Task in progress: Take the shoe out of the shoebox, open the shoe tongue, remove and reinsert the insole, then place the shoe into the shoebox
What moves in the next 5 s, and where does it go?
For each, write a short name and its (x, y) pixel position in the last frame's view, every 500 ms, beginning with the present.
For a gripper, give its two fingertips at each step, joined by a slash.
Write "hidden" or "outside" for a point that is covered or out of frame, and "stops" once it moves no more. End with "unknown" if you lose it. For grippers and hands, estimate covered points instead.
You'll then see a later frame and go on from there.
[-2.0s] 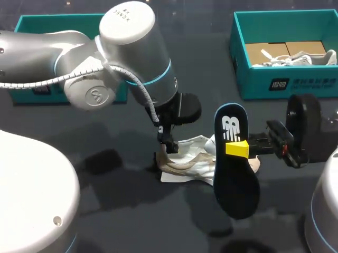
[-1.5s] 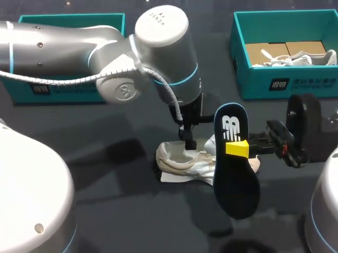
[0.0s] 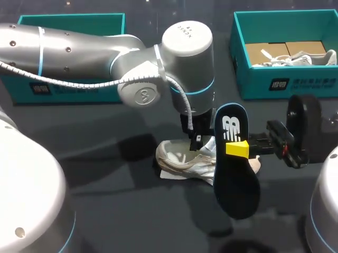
white and beige sneaker: (205, 161) (195, 157) (185, 153) (180, 157) (180, 164) (183, 167) (185, 169) (187, 170) stops
robot's left gripper: (199, 150)/(199, 151) (192, 140)/(192, 140) (189, 139)/(188, 139) (186, 142)/(185, 142) (186, 152)/(185, 152) (190, 156)/(190, 156) (193, 157)/(192, 157) (195, 159)/(194, 159) (204, 159)/(192, 159) (218, 144)/(189, 148) (215, 122)/(185, 131)

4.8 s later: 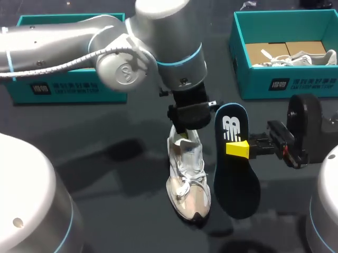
black and blue insole: (236, 163) (236, 163) (236, 163) (236, 163) (236, 163) (236, 163) (250, 145) (255, 130) (251, 114) (245, 101) (238, 93)
robot's left gripper: (219, 131)/(189, 138) (208, 115)/(178, 126) (209, 108)/(182, 122) (210, 100)/(187, 115) (205, 85)/(189, 100) (203, 73)/(191, 90) (193, 64)/(186, 86) (186, 61)/(180, 85) stops
robot's right gripper: (225, 149)/(225, 148) (225, 149)/(225, 148) (225, 149)/(225, 148) (225, 149)/(224, 148) (225, 149)/(224, 148) (225, 149)/(224, 148) (237, 129)/(237, 129) (246, 107)/(245, 107) (244, 83)/(244, 84) (239, 74)/(239, 75) (226, 64)/(225, 65)

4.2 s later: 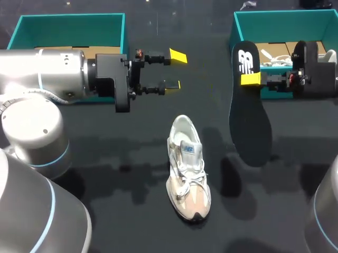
black and blue insole: (249, 106) (242, 98) (235, 89) (229, 87) (222, 86) (212, 85) (210, 85) (210, 85) (204, 85) (186, 85) (168, 89)
robot's left gripper: (185, 61)/(180, 85) (185, 61)/(179, 85) (189, 64)/(183, 87) (191, 64)/(185, 88) (198, 63)/(192, 88) (208, 68)/(202, 87) (209, 76)/(207, 83) (207, 79)/(207, 81) (206, 79)/(205, 80) (182, 79)/(182, 81) (165, 86)/(164, 88)
robot's right gripper: (240, 80)/(240, 81) (231, 67)/(230, 68) (225, 62)/(224, 63) (217, 60)/(217, 61) (206, 61)/(206, 62) (199, 60)/(199, 61) (196, 60)/(196, 62) (196, 62)/(196, 63) (200, 57)/(198, 66) (221, 50)/(215, 75) (224, 51)/(218, 76)

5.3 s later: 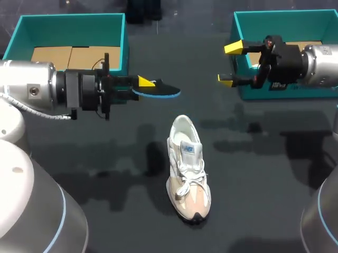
black and blue insole: (156, 89) (151, 82) (145, 63) (148, 63) (153, 66) (161, 82) (167, 97) (172, 103) (175, 105) (178, 106) (178, 106)
robot's left gripper: (154, 87)/(154, 90) (149, 84)/(149, 86) (144, 71)/(144, 73) (147, 69)/(147, 70) (154, 69)/(153, 69) (162, 81)/(162, 80) (167, 90)/(167, 89) (170, 99)/(170, 98) (178, 99)/(178, 98) stops
robot's right gripper: (224, 51)/(218, 76) (224, 51)/(218, 76) (224, 52)/(218, 76) (224, 52)/(218, 76) (224, 52)/(218, 76) (224, 52)/(218, 76) (224, 52)/(218, 76) (224, 52)/(218, 76) (224, 52)/(218, 76) (218, 41)/(220, 68) (200, 27)/(216, 55)

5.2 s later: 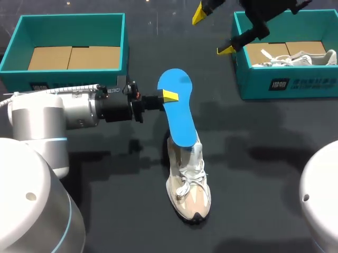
robot's right gripper: (193, 25)/(215, 51) (169, 24)/(202, 41) (153, 29)/(192, 38) (141, 36)/(181, 39) (134, 36)/(175, 37) (152, 33)/(193, 39) (178, 33)/(215, 46) (193, 40)/(224, 58) (204, 43)/(226, 66) (211, 51)/(223, 78) (217, 61)/(222, 88)

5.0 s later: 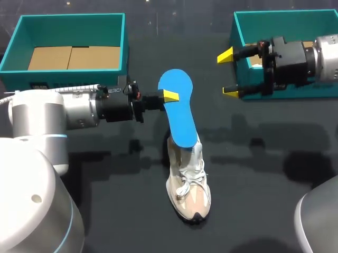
black and blue insole: (178, 106) (178, 106) (178, 107) (176, 98) (174, 88) (174, 80) (176, 75) (177, 66) (180, 63) (180, 63) (177, 73)
robot's left gripper: (178, 99)/(178, 97) (178, 99)/(178, 97) (178, 99)/(178, 97) (177, 95)/(177, 95) (175, 89)/(175, 89) (174, 86)/(174, 87) (175, 85)/(175, 86) (176, 77)/(176, 79) (177, 74)/(177, 76) stops
robot's right gripper: (217, 61)/(222, 88) (215, 66)/(218, 92) stops

